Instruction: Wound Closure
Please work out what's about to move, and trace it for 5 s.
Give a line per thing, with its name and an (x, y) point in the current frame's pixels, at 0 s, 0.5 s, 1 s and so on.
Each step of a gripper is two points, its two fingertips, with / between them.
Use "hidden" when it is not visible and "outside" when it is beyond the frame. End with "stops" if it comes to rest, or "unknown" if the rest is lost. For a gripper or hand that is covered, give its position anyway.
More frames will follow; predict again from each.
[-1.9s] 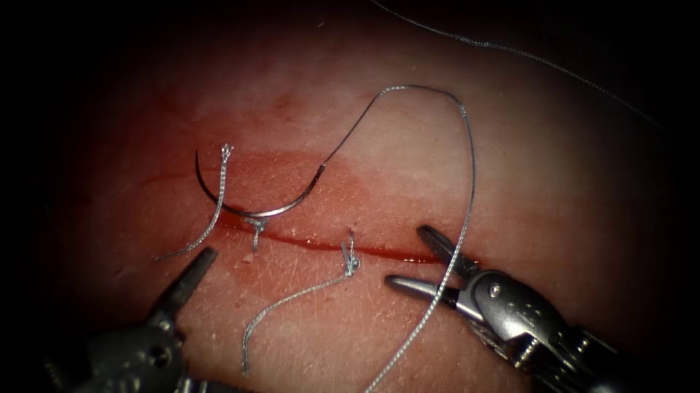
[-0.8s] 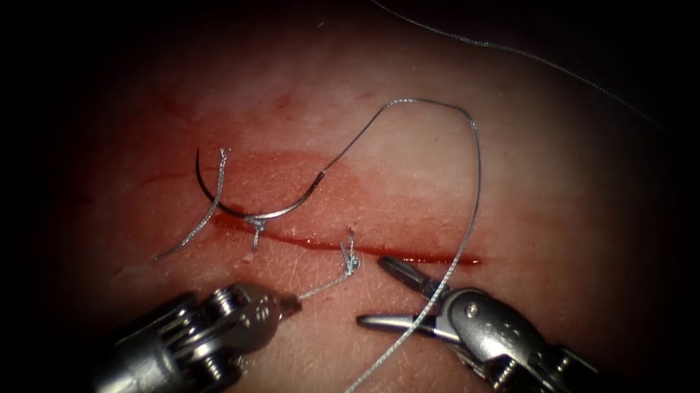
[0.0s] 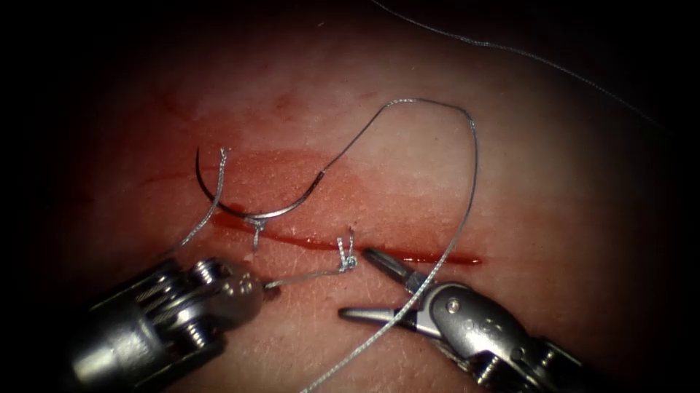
curved suture needle: (254, 199) (254, 197) (254, 196) (254, 196) (254, 196) (254, 196) (254, 196) (254, 196) (267, 175) (291, 137) (300, 128)
long suture thread: (430, 202) (413, 197) (409, 196) (406, 196) (427, 191) (454, 183) (480, 176) (486, 175) (496, 166) (514, 158) (520, 169)
frayed suture piece: (206, 213) (207, 212) (207, 212) (207, 212) (207, 212) (207, 212) (207, 212) (207, 212) (213, 196) (222, 166) (223, 156)
short suture tail: (273, 295) (273, 286) (273, 285) (269, 293) (222, 252) (164, 198) (106, 145) (94, 134) stops
left gripper: (278, 285)/(279, 293) (301, 272)/(302, 279) (305, 271)/(306, 278) (308, 278)/(309, 284) (288, 224)/(306, 263) (262, 156)/(302, 235) (236, 87)/(297, 207) (270, 129)/(306, 204) (316, 160)/(328, 188) (342, 143)/(349, 158) (344, 139)/(347, 152)
right gripper: (364, 252)/(339, 313) (329, 227)/(306, 288) (313, 220)/(294, 278) (289, 229)/(280, 273) (364, 231)/(356, 265) (464, 231)/(455, 257) (564, 231)/(554, 249) (535, 208)/(512, 231) (462, 192)/(423, 220) (400, 184)/(367, 198) (383, 161)/(379, 150)

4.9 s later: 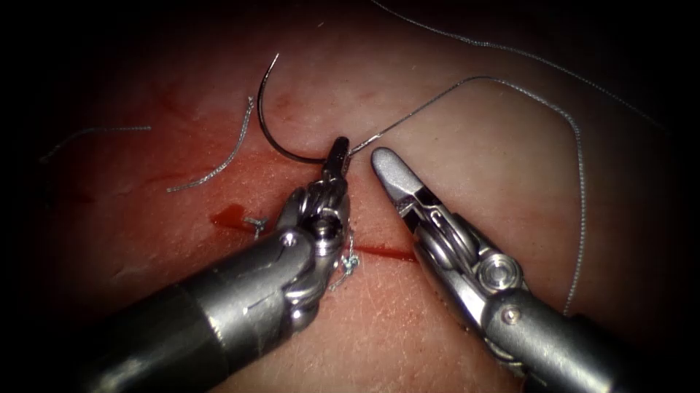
curved suture needle: (299, 128) (304, 130) (310, 133) (315, 137) (361, 138) (522, 132) (462, 155) (431, 176) (406, 156) (393, 167) (399, 184)
long suture thread: (520, 168) (521, 174) (522, 181) (525, 186) (549, 196) (623, 229) (625, 164) (610, 143) (466, 55) (448, 43) (445, 51)
left gripper: (342, 139)/(346, 152) (350, 142)/(353, 154) (357, 145)/(360, 156) (365, 145)/(368, 167) (362, 120)/(378, 193) (328, 82)/(397, 142) (391, 184)/(421, 195) (406, 203)/(415, 205) (401, 191)/(400, 201) (391, 204)/(388, 215) (395, 222)/(392, 232)
right gripper: (382, 162)/(378, 151) (386, 160)/(383, 149) (390, 158)/(389, 148) (394, 155)/(393, 147) (435, 141)/(432, 138) (588, 95)/(582, 103) (514, 103)/(511, 121) (481, 122)/(478, 141) (487, 102)/(448, 150) (440, 105)/(400, 149) (422, 110)/(405, 131)

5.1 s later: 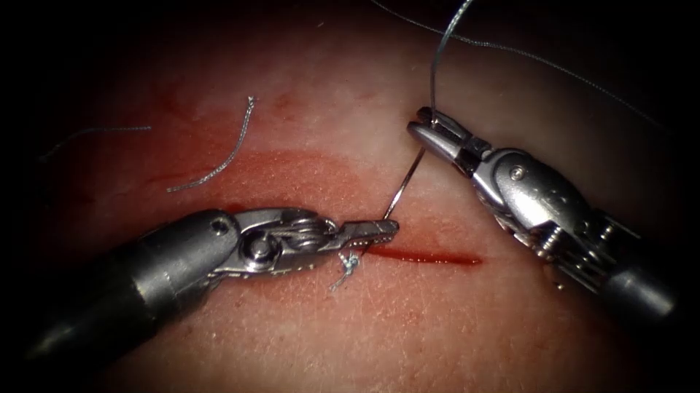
curved suture needle: (400, 188) (467, 163) (478, 150) (474, 152) (449, 178) (434, 198) (443, 196) (437, 213) (436, 220) (441, 213) (440, 214)
long suture thread: (443, 52) (596, 98) (604, 132) (579, 159) (476, 166) (370, 164) (352, 181) (334, 211) (333, 201) (357, 155) (386, 119)
left gripper: (396, 225)/(394, 235) (395, 184)/(419, 255) (408, 212)/(417, 245) (422, 258)/(422, 268) (432, 303)/(432, 312) (432, 303)/(432, 312) (432, 303)/(432, 312) (432, 303)/(432, 312) (431, 305)/(429, 314) (427, 305)/(424, 316) (425, 299)/(423, 313)
right gripper: (421, 111)/(409, 127) (493, 91)/(485, 109) (503, 91)/(494, 109) (495, 102)/(486, 120) (458, 132)/(451, 149) (430, 155)/(424, 170) (441, 152)/(435, 167) (432, 171)/(428, 187) (431, 175)/(427, 191) (442, 164)/(437, 179) (446, 160)/(442, 177)

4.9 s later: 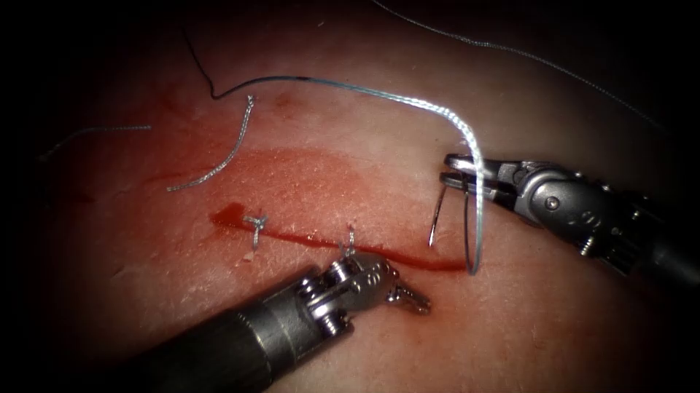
curved suture needle: (440, 213) (442, 217) (445, 222) (447, 226) (441, 229) (434, 233) (428, 236) (427, 240) (425, 251) (411, 214) (397, 177)
long suture thread: (377, 121) (422, 112) (467, 104) (512, 95) (497, 97) (481, 99) (466, 102) (464, 102) (471, 112) (444, 96) (416, 80)
left gripper: (429, 302)/(427, 312) (411, 287)/(409, 317) (393, 273)/(392, 322) (375, 258)/(375, 326) (398, 260)/(396, 315) (422, 262)/(417, 304) (445, 264)/(437, 293) (456, 253)/(427, 325) (446, 291)/(440, 310) (424, 204)/(421, 220) (402, 116)/(402, 129)
right gripper: (445, 159)/(441, 177) (448, 164)/(445, 180) (452, 168)/(450, 183) (455, 172)/(454, 186) (444, 175)/(442, 188) (432, 178)/(431, 191) (421, 180)/(419, 193) (421, 182)/(418, 194) (430, 170)/(410, 217) (434, 174)/(416, 213) (438, 177)/(421, 209)

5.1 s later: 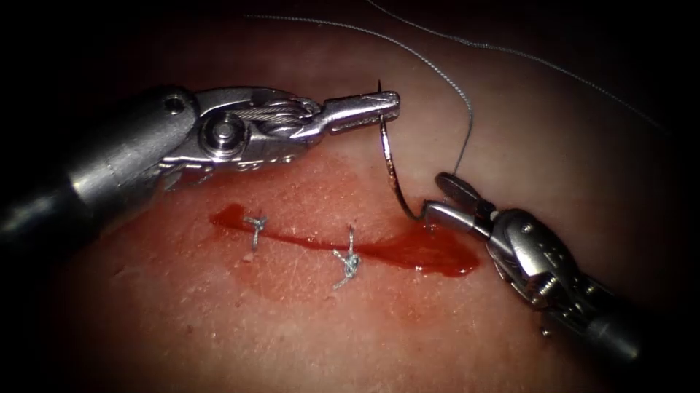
curved suture needle: (394, 169) (380, 99) (350, 55) (324, 34) (299, 31) (299, 27) (309, 38) stops
long suture thread: (410, 76) (392, 140) (408, 170) (413, 205) (398, 230) (366, 223) (366, 218) (366, 218) (365, 221) (361, 235) (359, 253)
left gripper: (398, 98)/(398, 111) (370, 35)/(372, 46) (334, 5)/(337, 7) (301, 0)/(304, 0) (288, 0)/(291, 0) (291, 0)/(294, 0) (304, 0)/(308, 0) stops
right gripper: (439, 178)/(422, 209) (392, 230)/(388, 242) (393, 293)/(392, 300) (398, 343)/(397, 352) (380, 377)/(379, 386) (374, 376)/(371, 380) (423, 292)/(408, 321) (440, 232)/(411, 291) (412, 266)/(393, 313) (381, 316)/(375, 335) (353, 357)/(352, 365)

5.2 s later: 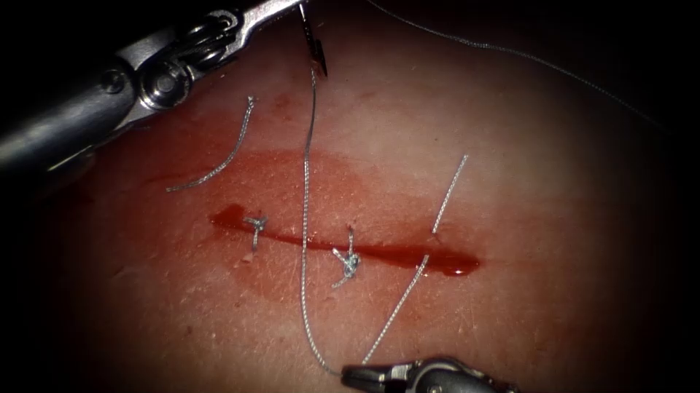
curved suture needle: (312, 38) (389, 71) (323, 261) (334, 320) (387, 280) (446, 224) (485, 199) (490, 203) (486, 208) (480, 202) (475, 181)
long suture thread: (359, 262) (334, 240) (317, 197) (317, 202) (359, 176) (411, 138) (444, 125) (452, 121) (454, 123) (451, 123) (444, 117)
left gripper: (307, 0)/(311, 0) (417, 47)/(418, 58) (342, 323)/(340, 333) (341, 390)/(338, 392) (320, 290)/(305, 351) (289, 160)/(259, 299) (351, 186)/(339, 287) (405, 276)/(402, 300) (404, 273)/(403, 281) (396, 257)/(394, 265) (398, 257)/(395, 263)
right gripper: (343, 371)/(342, 380) (412, 249)/(384, 321) (389, 272)/(380, 304) (346, 268)/(338, 305) (398, 216)/(390, 248) (474, 152)/(468, 174) (524, 127)/(517, 147) (529, 145)/(523, 165) (526, 155)/(519, 175) (516, 152)/(509, 172) (498, 134)/(493, 152)

